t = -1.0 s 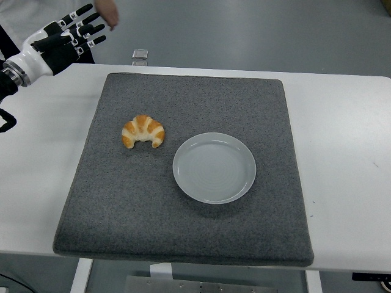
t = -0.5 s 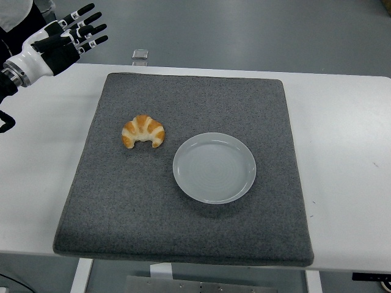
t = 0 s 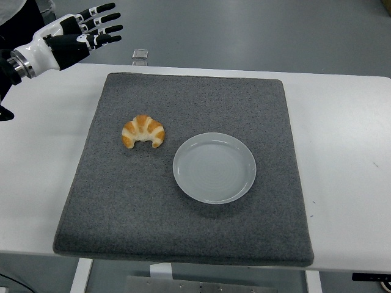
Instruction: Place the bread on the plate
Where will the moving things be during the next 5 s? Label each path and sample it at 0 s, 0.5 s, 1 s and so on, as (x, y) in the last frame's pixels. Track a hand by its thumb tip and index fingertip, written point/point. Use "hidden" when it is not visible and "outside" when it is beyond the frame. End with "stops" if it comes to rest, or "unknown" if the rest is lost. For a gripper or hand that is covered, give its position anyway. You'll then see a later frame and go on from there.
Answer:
croissant: (143, 131) (143, 131) (143, 131) (143, 131) (143, 131) (143, 131) (143, 131) (143, 131) (143, 131) (143, 127) (141, 97)
black and white robot hand: (112, 38)/(115, 5) (119, 54)/(128, 11) (128, 76)/(146, 26) (140, 104)/(161, 53) (141, 134)/(164, 91) (142, 139)/(163, 97) (145, 145)/(165, 105) (145, 146)/(164, 112) (149, 142)/(163, 125) (148, 138)/(163, 123) (145, 108)/(162, 92)

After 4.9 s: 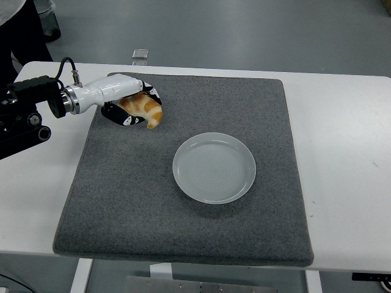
croissant: (141, 108) (141, 63) (181, 57) (215, 78) (212, 123) (210, 151) (209, 156) (209, 160) (209, 162) (209, 160) (210, 158)
black and white robot hand: (145, 119)/(161, 104) (147, 76)/(165, 58) (184, 71)/(207, 54) (217, 93)/(243, 77) (214, 134)/(238, 124) (212, 160)/(235, 151) (212, 165)/(233, 155) (211, 169)/(231, 159) (211, 170)/(232, 161) (208, 173)/(240, 148) (199, 153)/(230, 107)

